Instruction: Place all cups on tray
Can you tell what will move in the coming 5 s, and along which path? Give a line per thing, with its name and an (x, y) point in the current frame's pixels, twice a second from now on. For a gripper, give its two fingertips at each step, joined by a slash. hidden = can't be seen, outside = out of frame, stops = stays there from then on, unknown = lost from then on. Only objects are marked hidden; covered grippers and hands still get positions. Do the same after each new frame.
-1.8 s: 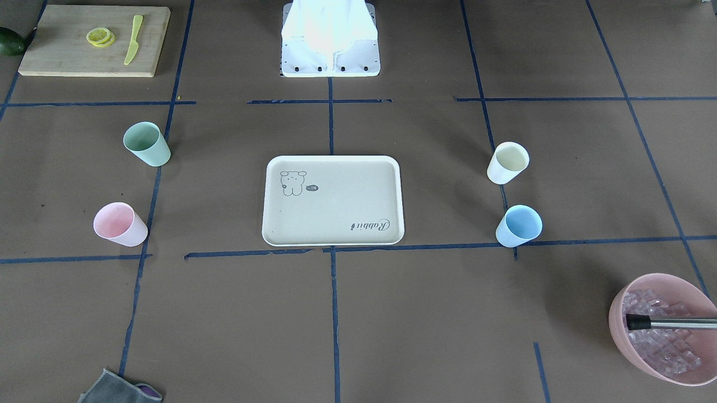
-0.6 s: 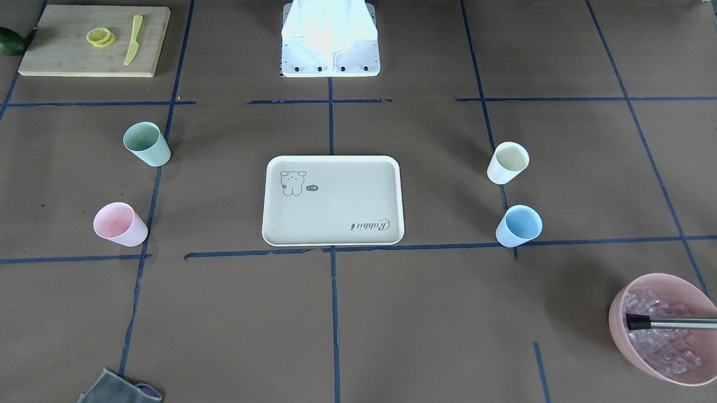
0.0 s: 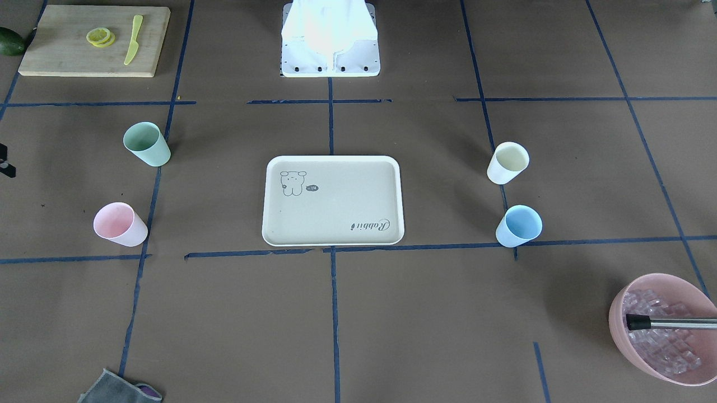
pink cup: (120, 224) (120, 224) (122, 224) (130, 224) (138, 224) (192, 216) (252, 209) (280, 212) stops
robot's left gripper: outside outside outside outside outside outside outside outside outside outside outside/(690, 166)
robot's right gripper: (9, 174)/outside (88, 200)/(40, 210) (112, 218)/(65, 227) (125, 220)/(81, 228) (122, 230)/(116, 231) (166, 227)/(164, 228) (240, 211)/(239, 211) (267, 212)/(265, 212) (271, 216)/(263, 215) (261, 218)/(222, 215) (168, 221)/(122, 227)

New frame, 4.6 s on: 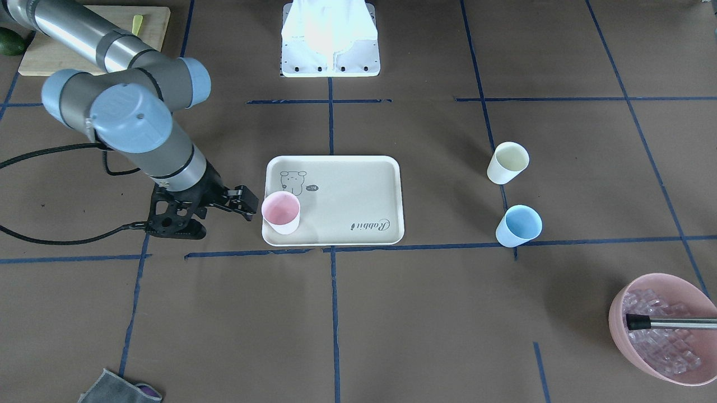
cream cup: (507, 162) (507, 162) (507, 162) (507, 162) (507, 162) (507, 162) (465, 165) (421, 169) (393, 168) (383, 165) (383, 165)
robot's left gripper: outside outside/(680, 170) (646, 174)/(608, 171) (568, 163)/(531, 164) (545, 157)/(509, 160) (531, 160)/(508, 163) (506, 165)/(505, 165) (441, 164)/(440, 165) (398, 165)/(396, 165) (397, 156)/(383, 160) (442, 136)/(406, 145)
robot's right gripper: (250, 218)/(208, 216) (146, 221)/(100, 228) (41, 203)/outside (2, 182)/outside stops

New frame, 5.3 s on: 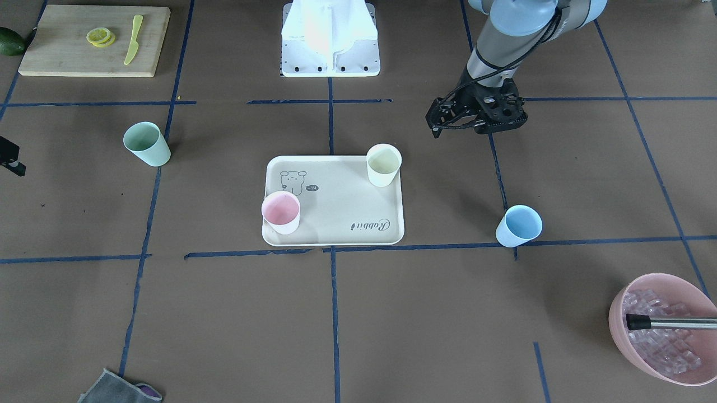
green cup: (147, 143) (147, 143) (147, 143) (147, 143) (151, 143) (161, 143) (178, 143) (227, 151) (276, 158) (290, 162) (287, 163)
robot's right gripper: (23, 171)/outside (92, 147)/(49, 153) (133, 140)/(93, 145) (139, 135)/(99, 139) (143, 137)/(114, 140) (147, 143)/(128, 145) (164, 145)/(163, 145) (234, 143)/(233, 143) (280, 153)/(279, 153) (282, 162)/(273, 159) (283, 168)/(256, 160)

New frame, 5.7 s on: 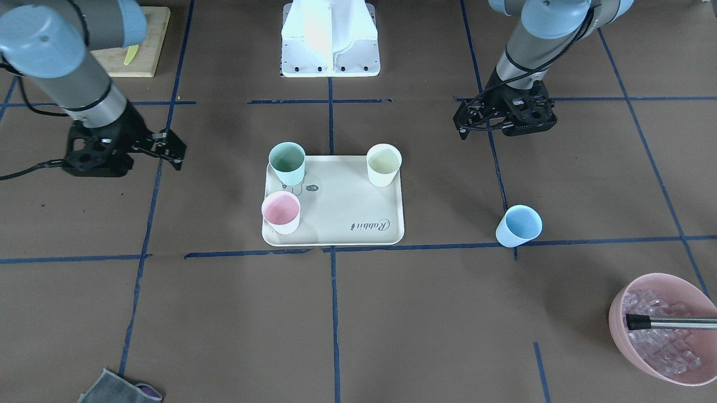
blue cup: (519, 226) (519, 226) (519, 226) (519, 226) (519, 226) (519, 226) (519, 226) (519, 226) (519, 226) (494, 227) (465, 225)
robot's left gripper: (501, 131)/(463, 137) (564, 151)/(522, 154) (609, 174)/(566, 175) (583, 196)/(543, 199) (555, 203)/(522, 211) (550, 214)/(523, 223) (547, 223)/(523, 231) (533, 225)/(521, 229) (529, 224)/(518, 227) (518, 226)/(516, 227) (464, 223)/(463, 223)
robot's right gripper: (178, 167)/(133, 167) (44, 163)/outside outside outside stops

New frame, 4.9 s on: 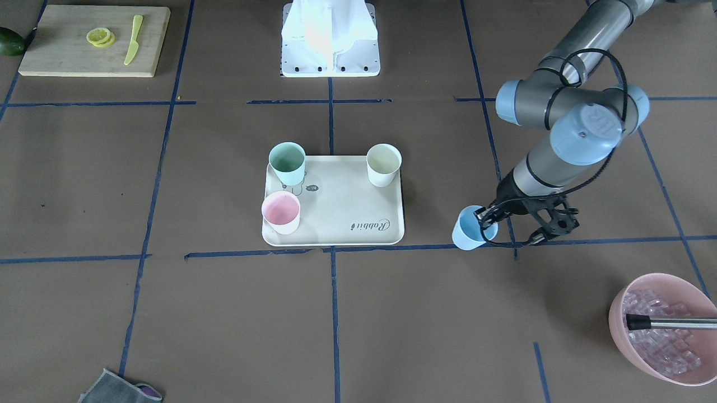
blue cup: (474, 227) (439, 219) (405, 210) (378, 204) stops
robot's left gripper: (485, 227)/(484, 227) (412, 210)/(411, 211) (387, 202)/(385, 202) (399, 195)/(380, 204) (476, 179)/(437, 187) (599, 179)/(556, 176) (710, 162)/(664, 155) outside/(687, 138) outside/(685, 132) stops

